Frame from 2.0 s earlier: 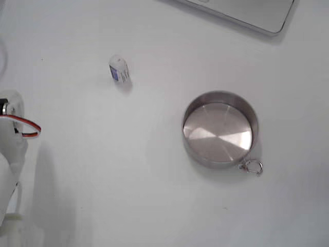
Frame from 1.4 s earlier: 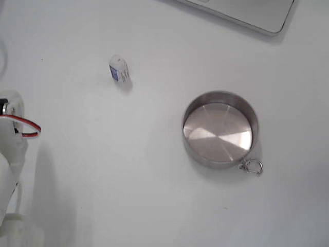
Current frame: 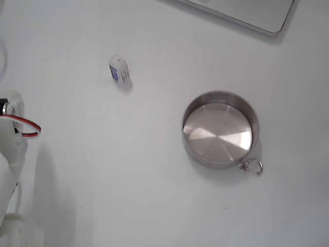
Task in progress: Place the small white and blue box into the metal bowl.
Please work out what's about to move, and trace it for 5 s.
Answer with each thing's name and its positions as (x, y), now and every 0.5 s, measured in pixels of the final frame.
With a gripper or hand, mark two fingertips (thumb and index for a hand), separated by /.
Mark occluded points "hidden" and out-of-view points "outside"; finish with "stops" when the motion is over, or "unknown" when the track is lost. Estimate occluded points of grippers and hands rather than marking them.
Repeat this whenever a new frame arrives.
white robot gripper: (9, 93)/(14, 94) (15, 93)/(20, 94) (37, 81)/(42, 82) (70, 52)/(75, 53) (94, 49)/(100, 51) (104, 56)/(118, 60) (109, 58)/(136, 64) (102, 84)/(137, 92) (98, 66)/(136, 74) (103, 62)/(136, 69) (107, 58)/(136, 64)

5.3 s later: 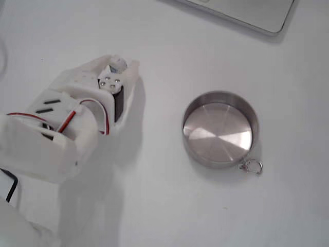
small white and blue box: (119, 69) (111, 74) (118, 75) (140, 77) (174, 92) (199, 101) (208, 113) (211, 122) stops
white robot gripper: (109, 56)/(136, 61) (112, 57)/(121, 59) (123, 55)/(128, 57) (152, 49)/(158, 54) (193, 63)/(197, 68) (222, 73)/(225, 78) (234, 76)/(241, 85) (221, 72)/(227, 81) (137, 37)/(142, 42) (56, 9)/(62, 12) (19, 21)/(24, 22)
human hand: outside outside outside outside outside outside outside outside outside (327, 20)/(302, 25) (328, 83)/(315, 84)

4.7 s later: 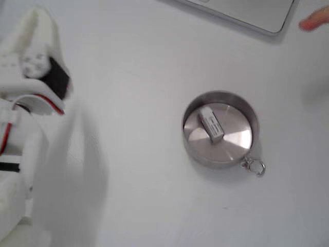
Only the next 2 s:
white robot gripper: (36, 7)/(42, 9) (7, 30)/(13, 31) (6, 86)/(11, 88) (9, 91)/(14, 93) (9, 91)/(14, 93)
human hand: (327, 20)/(302, 25) (328, 125)/(323, 123) outside outside outside

